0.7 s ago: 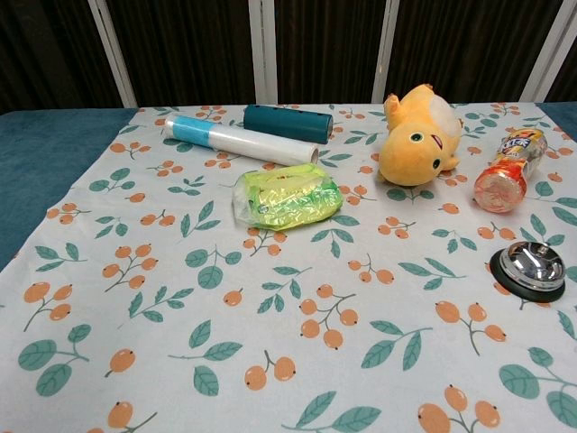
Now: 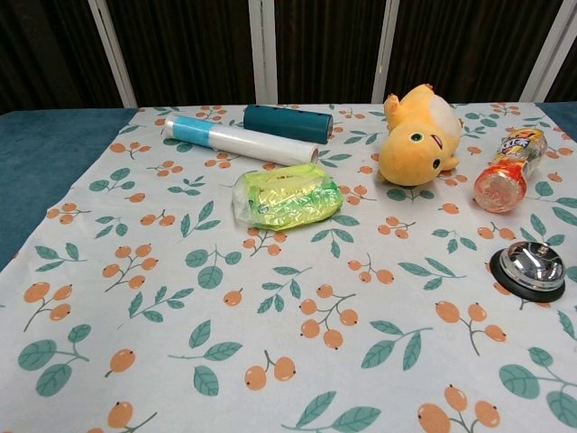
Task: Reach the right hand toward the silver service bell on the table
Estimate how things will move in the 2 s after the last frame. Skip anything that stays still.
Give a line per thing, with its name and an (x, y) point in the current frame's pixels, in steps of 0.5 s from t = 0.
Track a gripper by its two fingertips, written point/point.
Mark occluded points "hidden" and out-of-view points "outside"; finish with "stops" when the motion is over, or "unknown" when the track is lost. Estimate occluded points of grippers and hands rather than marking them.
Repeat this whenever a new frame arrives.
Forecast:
orange gripper: outside (563, 205)/(574, 198) (550, 216)/(560, 207) (541, 233)/(551, 227) (543, 240)/(554, 232)

